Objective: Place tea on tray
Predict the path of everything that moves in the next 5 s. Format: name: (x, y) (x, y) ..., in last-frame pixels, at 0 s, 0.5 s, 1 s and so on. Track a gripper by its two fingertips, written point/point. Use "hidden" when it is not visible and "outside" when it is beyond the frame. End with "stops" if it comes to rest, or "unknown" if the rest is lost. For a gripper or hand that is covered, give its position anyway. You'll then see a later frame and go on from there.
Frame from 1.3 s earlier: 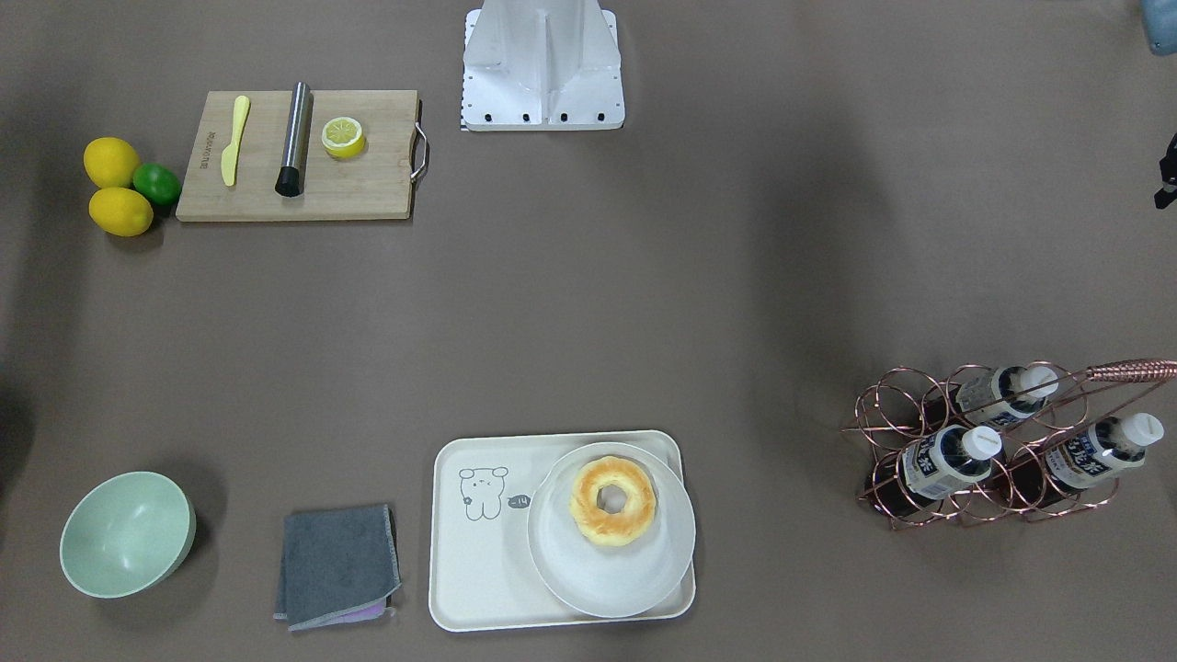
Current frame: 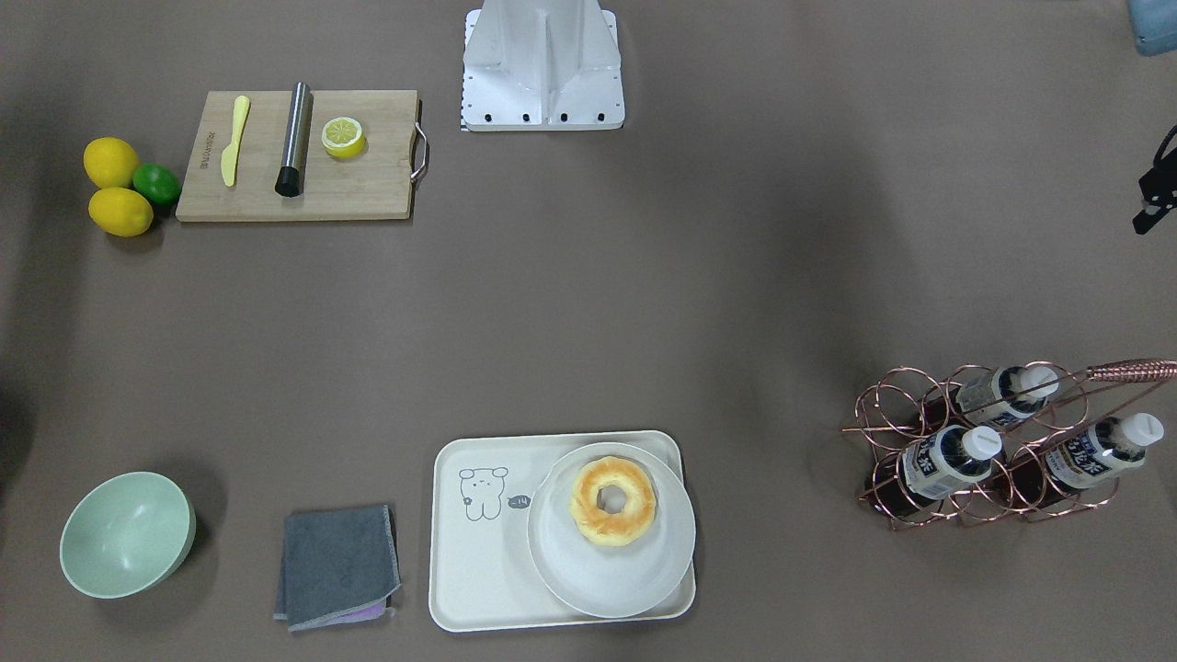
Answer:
dark tea bottle with white cap: (988, 397) (988, 397) (988, 397) (988, 397) (988, 397) (989, 397) (1003, 394) (1025, 386) (1046, 288) (892, 267) (733, 248)
robot's left gripper: outside/(1133, 231) (1100, 283)/(1018, 268) (1057, 346)/(975, 332) (1059, 376)/(979, 362) (1066, 382)/(993, 370) (1063, 387)/(1009, 379) (1062, 388)/(1031, 384) (1124, 364)/(1090, 359) (1141, 256)/(1107, 252) (909, 204)/(876, 202) (672, 191)/(642, 191)

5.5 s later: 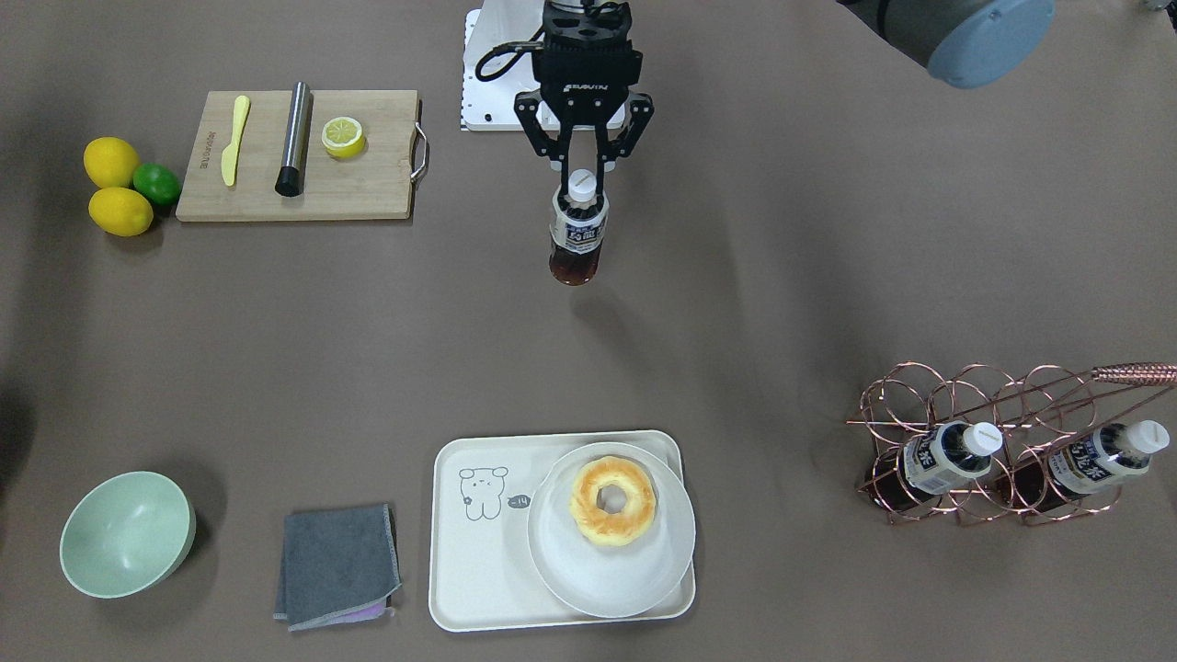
dark tea bottle with white cap: (577, 230) (549, 237) (537, 239) stops
robot's left gripper: (569, 196)/(541, 195) (557, 202)/(530, 201) (554, 204)/(527, 203) (572, 201)/(513, 198) (605, 198)/(534, 192) (783, 221)/(703, 213) (1002, 248)/(913, 234) (1129, 256)/(1038, 236) (1175, 249)/(1084, 230) outside/(1089, 221) outside/(1089, 221)
robot's right gripper: outside outside outside outside outside outside (179, 198)/(99, 212) (411, 167)/(332, 175) (519, 155)/(443, 160) (544, 170)/(474, 173) (554, 182)/(495, 185)

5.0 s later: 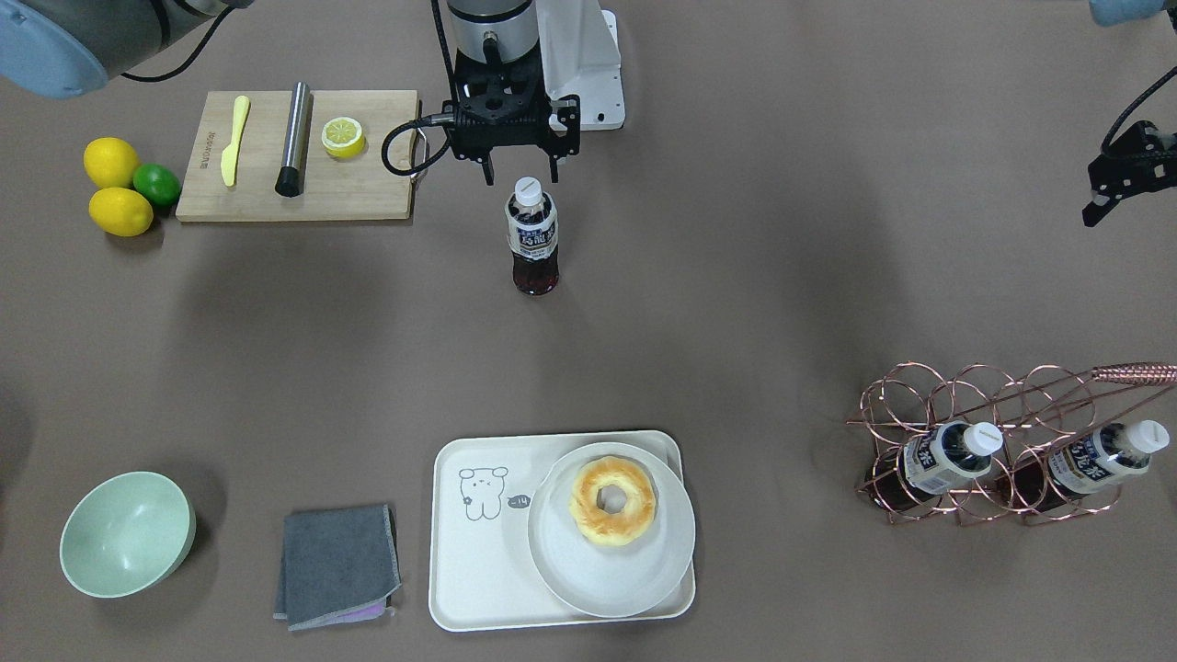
dark tea bottle with white cap: (533, 237) (533, 237) (523, 276) (507, 335) (491, 395) (484, 443) (476, 492) (469, 527) stops
robot's left gripper: outside/(1089, 221) outside/(1090, 223) outside/(1090, 223) outside/(1094, 211) outside/(1109, 202) outside/(1110, 199) outside/(1110, 197) outside/(1101, 192) outside/(1102, 191) outside/(1133, 196) outside
robot's right gripper: (553, 181)/(494, 183) (549, 194)/(503, 196) (541, 201)/(515, 201) (526, 230)/(498, 231) (495, 340)/(463, 341) (483, 458)/(449, 460) (476, 492)/(442, 494) (472, 497)/(439, 499) (487, 493)/(422, 495) (449, 460)/(350, 462) (176, 336)/(72, 347)

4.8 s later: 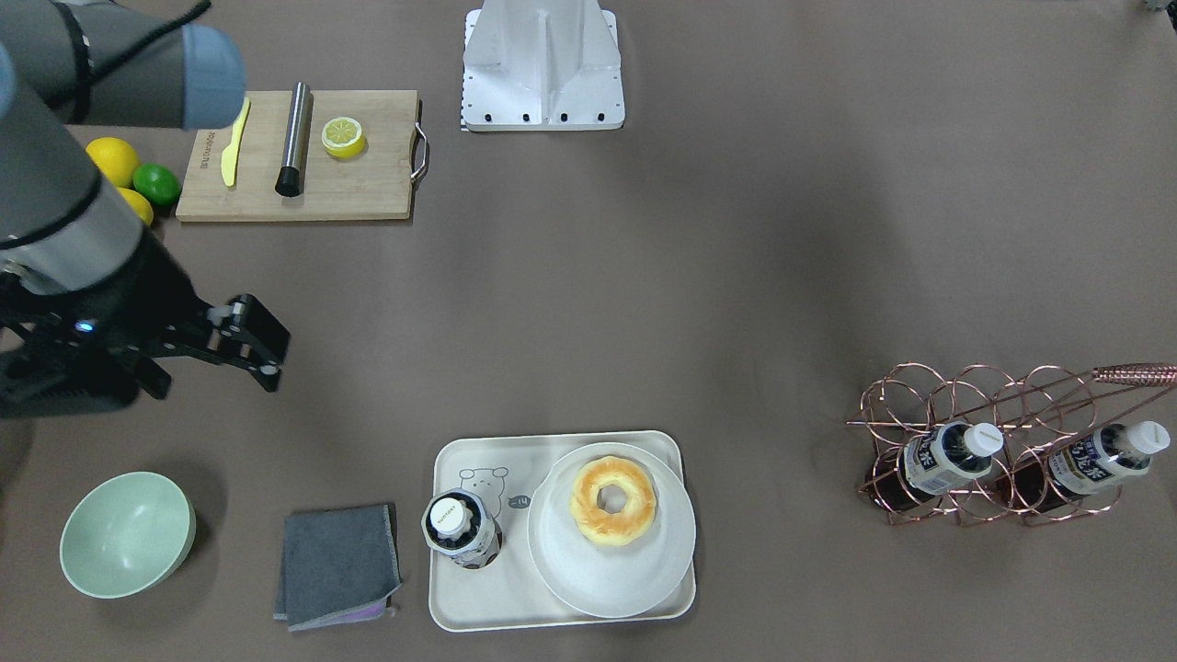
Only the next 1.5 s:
robot's right gripper: (287, 391)/(185, 397) outside outside outside

